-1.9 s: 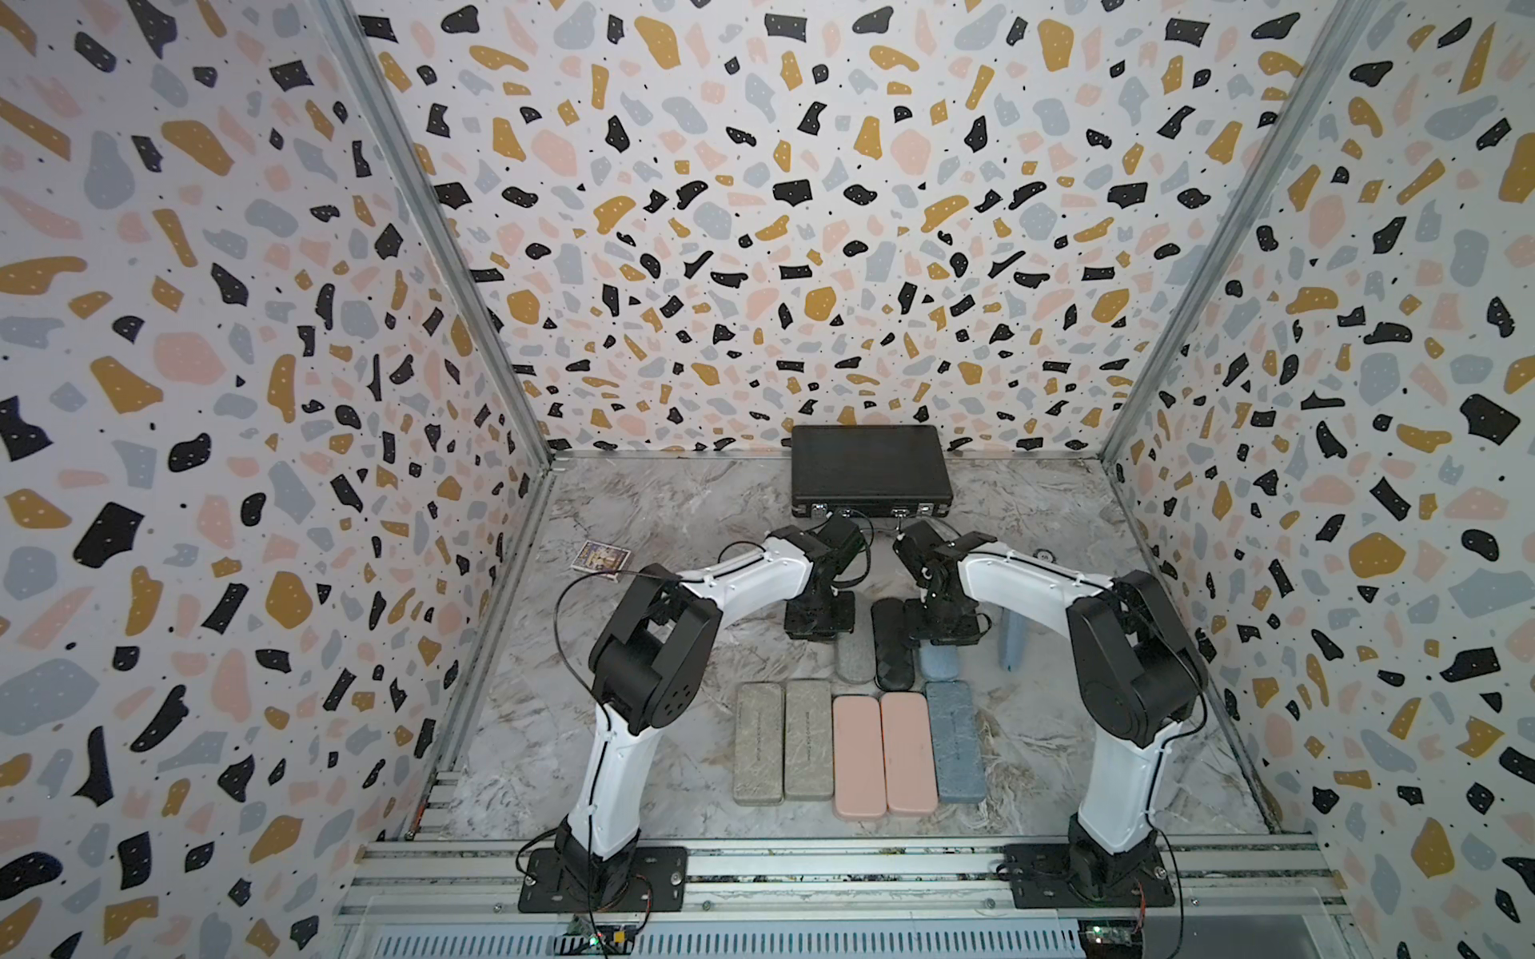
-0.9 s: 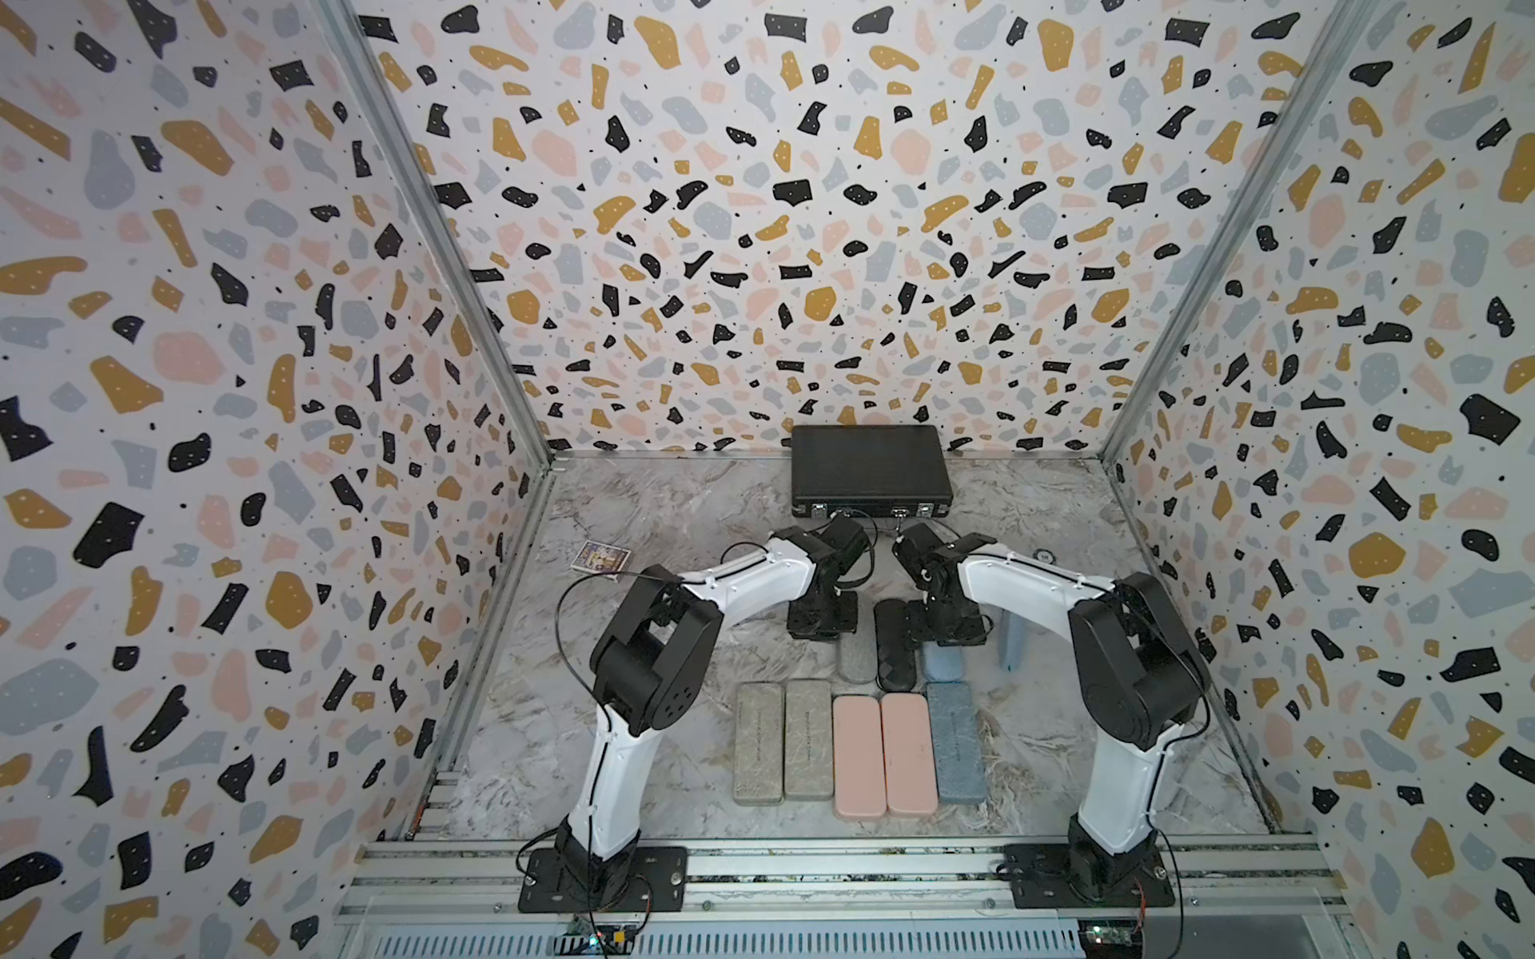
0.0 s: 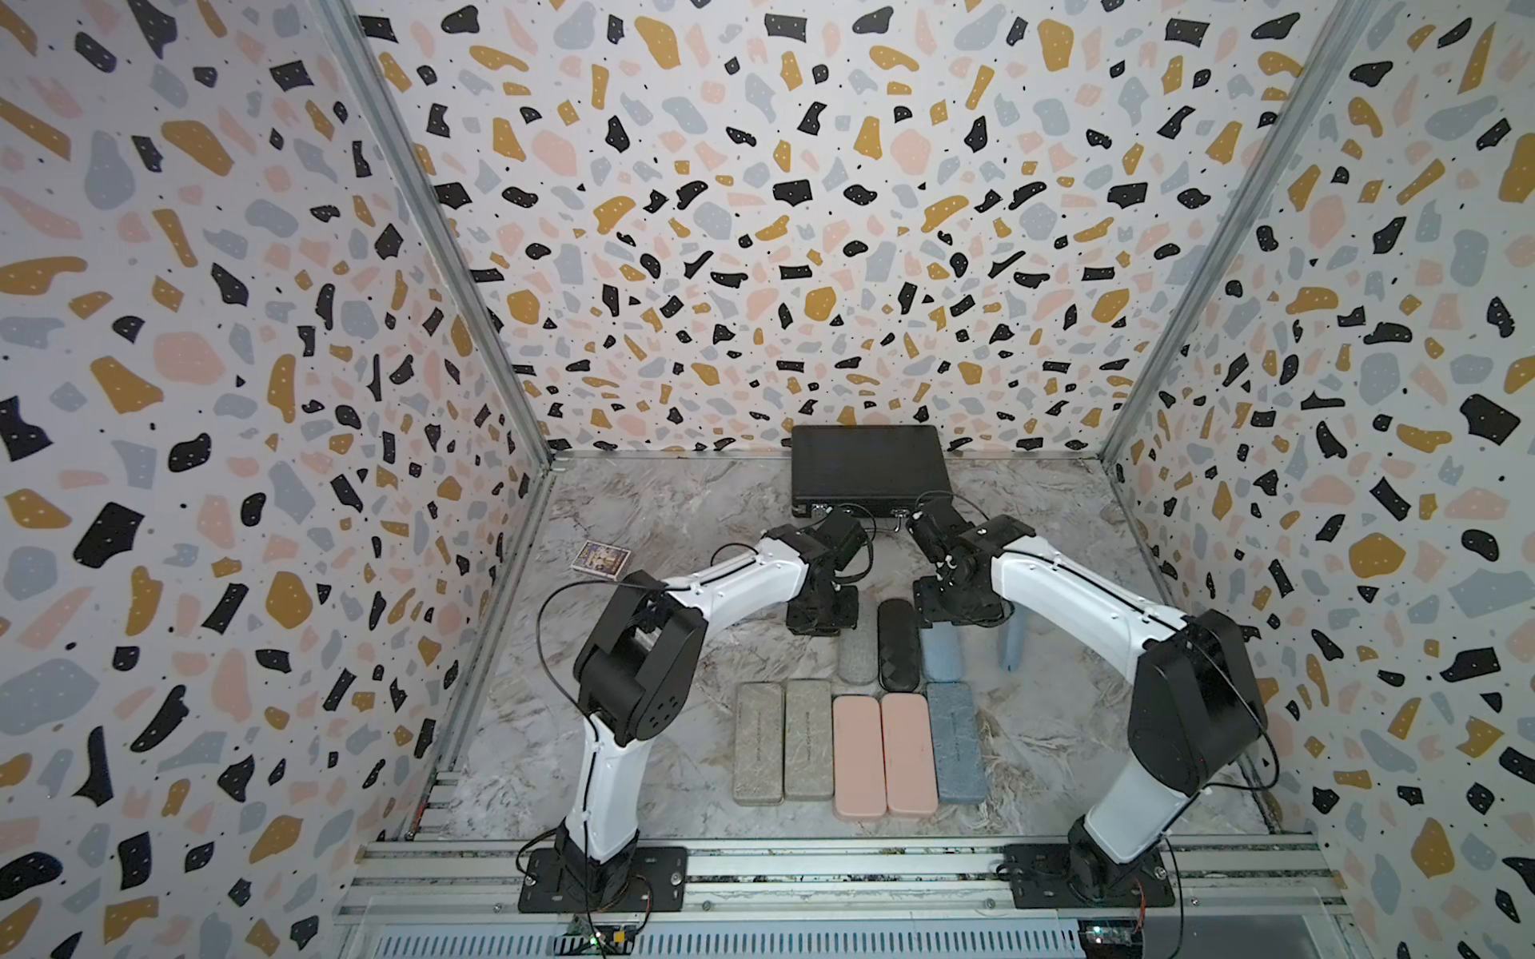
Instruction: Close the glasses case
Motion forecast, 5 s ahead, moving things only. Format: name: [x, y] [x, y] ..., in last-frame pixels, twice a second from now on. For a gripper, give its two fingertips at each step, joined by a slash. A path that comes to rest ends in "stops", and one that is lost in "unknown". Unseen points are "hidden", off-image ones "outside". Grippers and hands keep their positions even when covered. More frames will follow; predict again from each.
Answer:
light blue rounded glasses case: [1014, 626] [1014, 626] [1013, 626] [1009, 626] [979, 607] [874, 606] [805, 613] [784, 612] stops
robot's left gripper: [838, 634]/[840, 634] [797, 621]/[799, 621] [729, 642]/[735, 641] [715, 659]/[722, 658] [709, 662]/[716, 661] [693, 674]/[701, 671] [680, 692]/[689, 689] [682, 696]/[692, 693] [680, 694]/[703, 687] [727, 638]/[753, 631] [758, 610]/[793, 601]
robot's right gripper: [928, 618]/[974, 615] [994, 596]/[1047, 601] [995, 607]/[1042, 609] [997, 615]/[1023, 617] [984, 589]/[1004, 593] [849, 589]/[868, 590] [780, 599]/[798, 601] [773, 601]/[800, 603] [806, 597]/[841, 597] [917, 596]/[958, 595] [955, 622]/[996, 621]

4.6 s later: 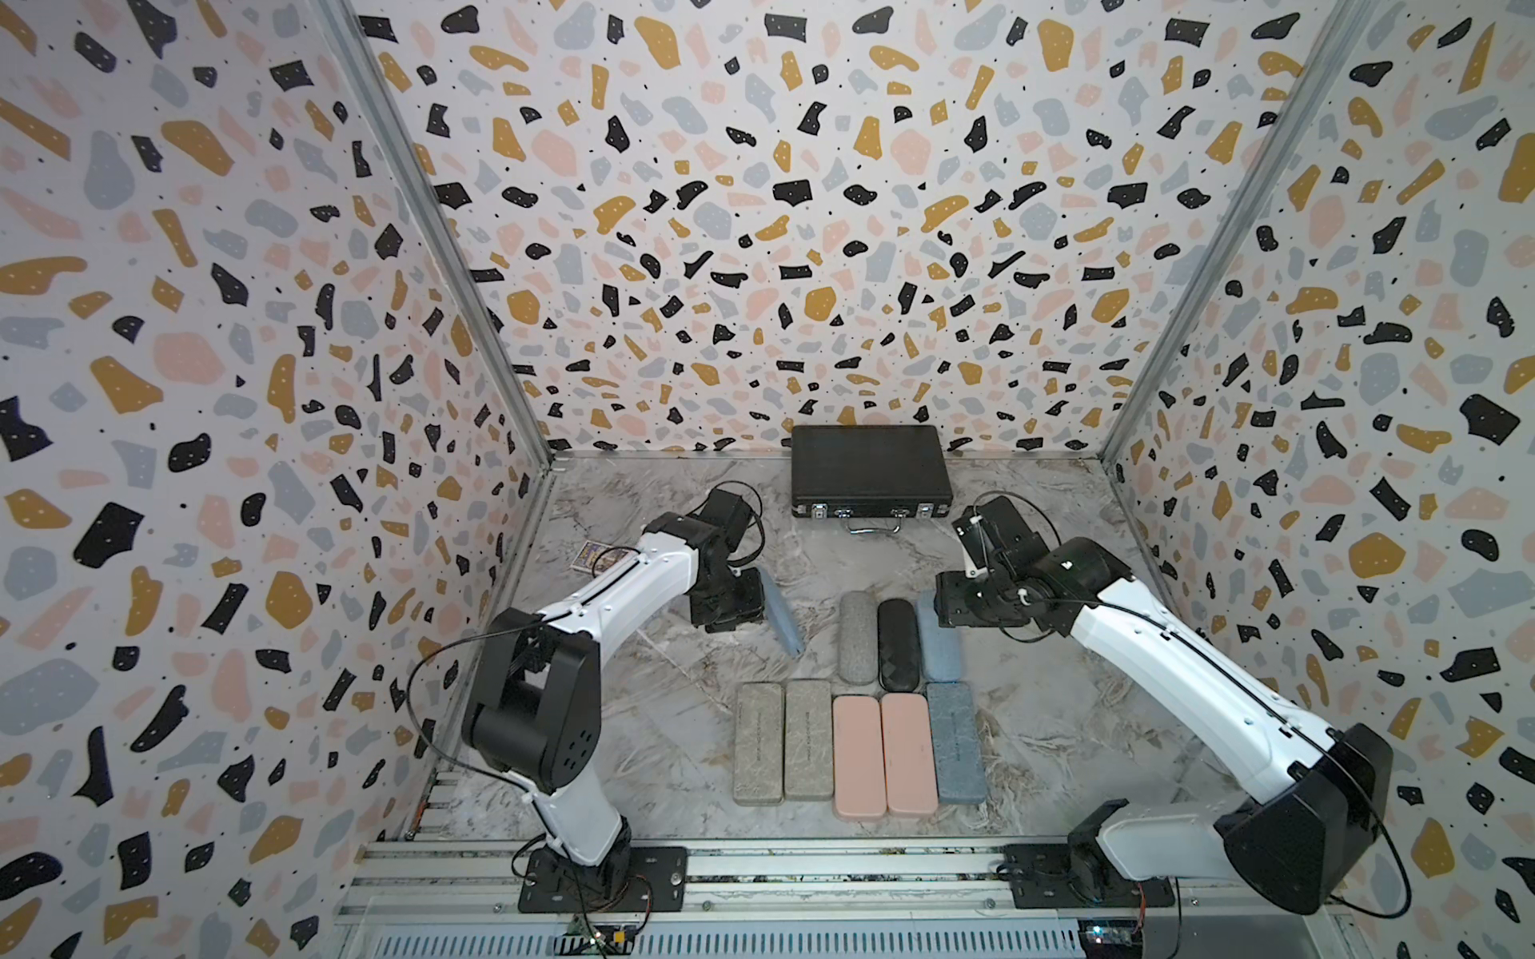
robot's left gripper: [736, 627]/[761, 621] [760, 615]/[794, 606] [768, 619]/[787, 614] [757, 633]/[774, 626] [780, 612]/[795, 599] [776, 613]/[795, 599] [743, 581]/[792, 570] [748, 602]/[801, 612] [746, 606]/[797, 619] [758, 607]/[808, 618] [782, 606]/[827, 615]
robot's right gripper: [934, 604]/[975, 603] [955, 621]/[997, 621] [954, 625]/[995, 625] [950, 627]/[991, 629] [948, 628]/[988, 631] [947, 630]/[987, 632] [957, 635]/[999, 637] [980, 659]/[1025, 659] stops

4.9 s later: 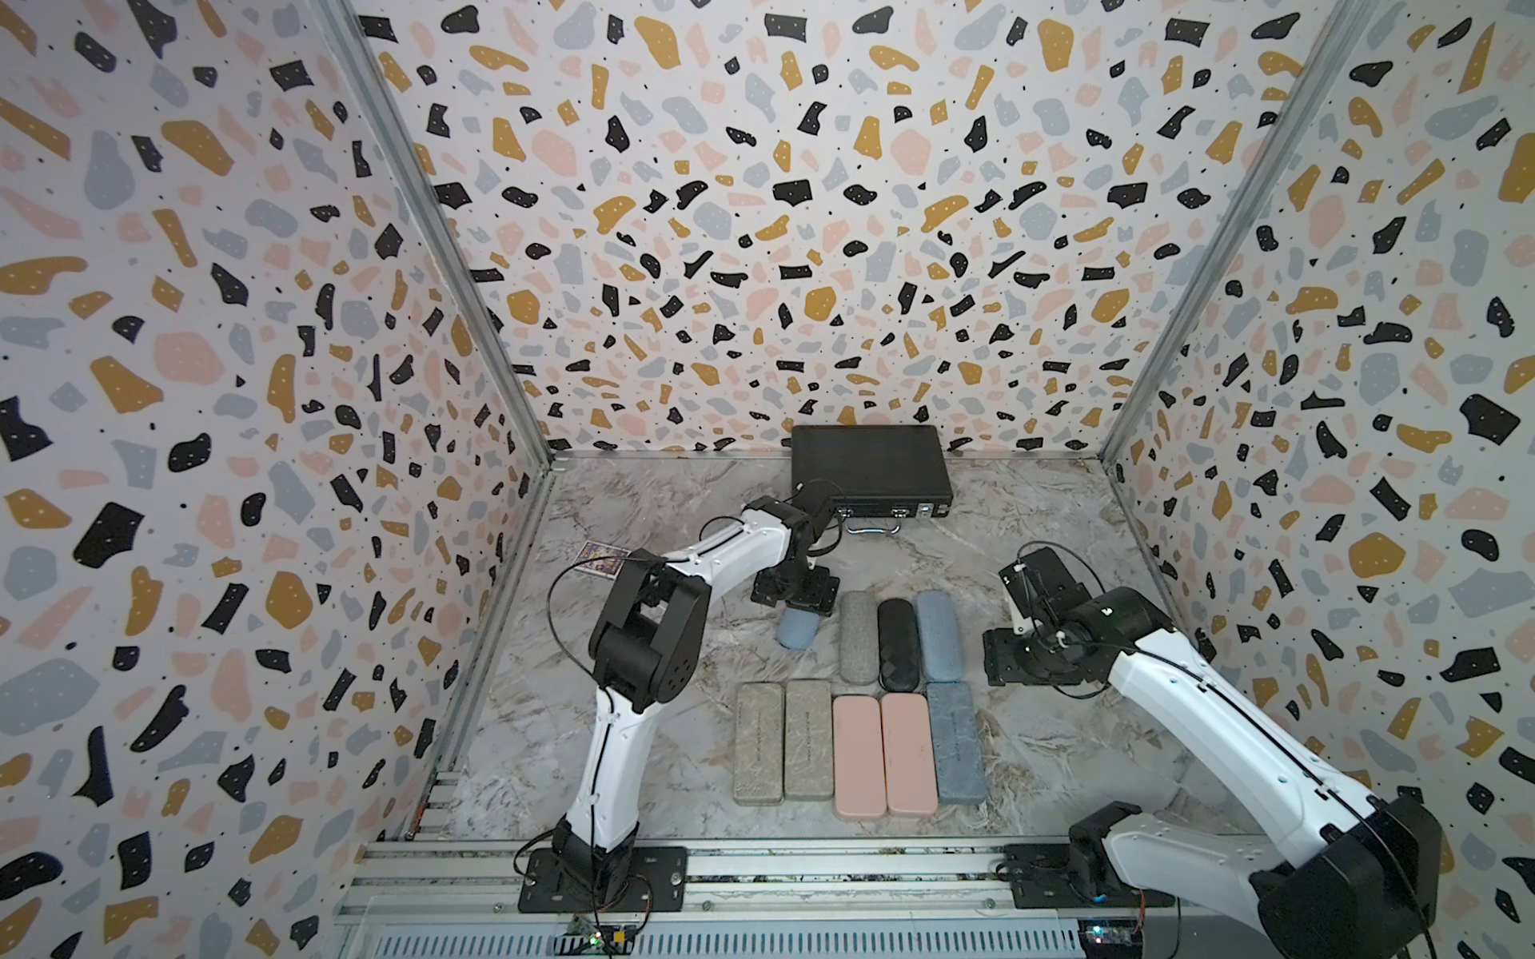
robot's left gripper: [779, 604]/[828, 614] [791, 610]/[823, 616] [795, 635]/[829, 638] [799, 641]/[833, 641] [801, 644]/[835, 642] [788, 639]/[837, 637] [678, 575]/[744, 569] [584, 609]/[650, 600] [545, 633]/[610, 613] [563, 626]/[624, 608] [593, 614]/[651, 604]
robot's right gripper: [988, 666]/[1034, 666] [989, 666]/[1035, 666] [989, 670]/[1036, 671] [990, 676]/[1037, 676] [989, 679]/[1035, 680] [989, 678]/[1036, 679] [1011, 662]/[1081, 672] [1031, 622]/[1100, 633] [1043, 613]/[1109, 624] [1034, 595]/[1097, 602] [1034, 588]/[1096, 597]

